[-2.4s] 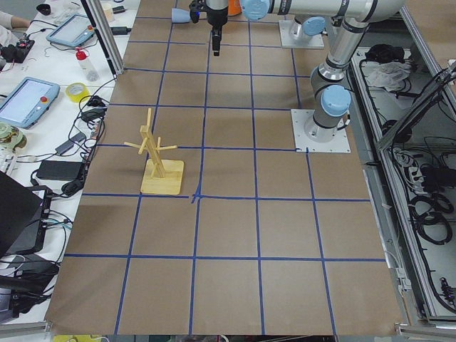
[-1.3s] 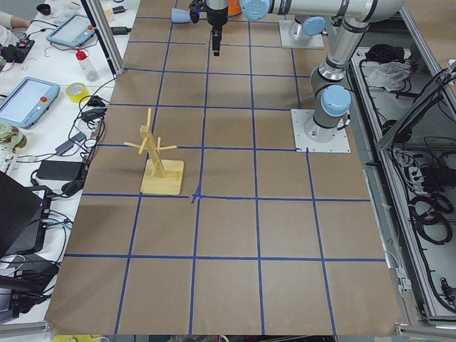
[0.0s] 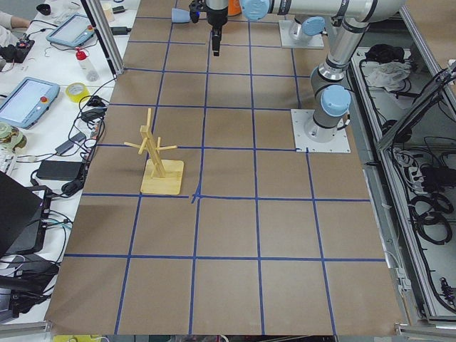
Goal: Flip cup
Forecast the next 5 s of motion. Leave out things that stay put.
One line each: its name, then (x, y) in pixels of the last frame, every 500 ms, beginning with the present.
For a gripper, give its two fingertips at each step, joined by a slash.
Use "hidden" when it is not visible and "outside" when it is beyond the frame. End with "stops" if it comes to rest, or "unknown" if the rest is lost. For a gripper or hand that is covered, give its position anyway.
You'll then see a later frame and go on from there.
light blue cup: (181, 16) (181, 16) (181, 16) (181, 16) (181, 16) (180, 15) (173, 16) (171, 31) (179, 51) (186, 69) (188, 71)
robot's right gripper: outside (191, 11)/(194, 1) (186, 10)/(188, 1) (182, 14)/(184, 6) (181, 16)/(182, 8) (179, 16)/(180, 9) (176, 15)/(174, 8) (178, 31)/(170, 25) (184, 54)/(172, 48) (192, 68)/(179, 65) (197, 72)/(182, 69)

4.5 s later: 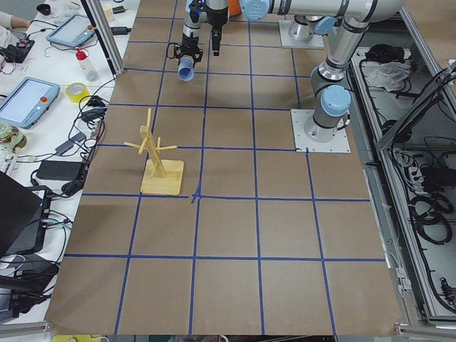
robot's left gripper: (216, 56)/(218, 41) (216, 56)/(218, 41) (216, 56)/(218, 41) (215, 57)/(216, 42) (203, 61)/(203, 43) (192, 78)/(191, 61) (189, 81)/(183, 64) (191, 77)/(184, 61) (192, 77)/(184, 61) (189, 79)/(183, 66) (186, 71)/(185, 69)
robot's right gripper: (191, 67)/(178, 64) (196, 72)/(182, 69) (196, 62)/(180, 58) (200, 36)/(183, 28) (206, 9)/outside outside outside outside outside outside outside

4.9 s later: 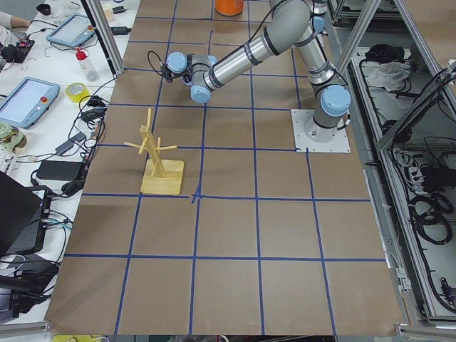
light blue cup: (190, 74) (182, 75) (174, 77) (170, 89) (165, 102) (161, 114) (164, 115) (166, 115) stops
robot's left gripper: (186, 72)/(185, 70) (182, 65)/(181, 64) (171, 71)/(171, 70) (168, 92)/(168, 91) (166, 104)/(167, 104) (161, 107)/(161, 106) (163, 109)/(163, 108) (163, 108)/(164, 103) (166, 97)/(171, 84) (186, 79)/(189, 65) (213, 55)/(216, 41)

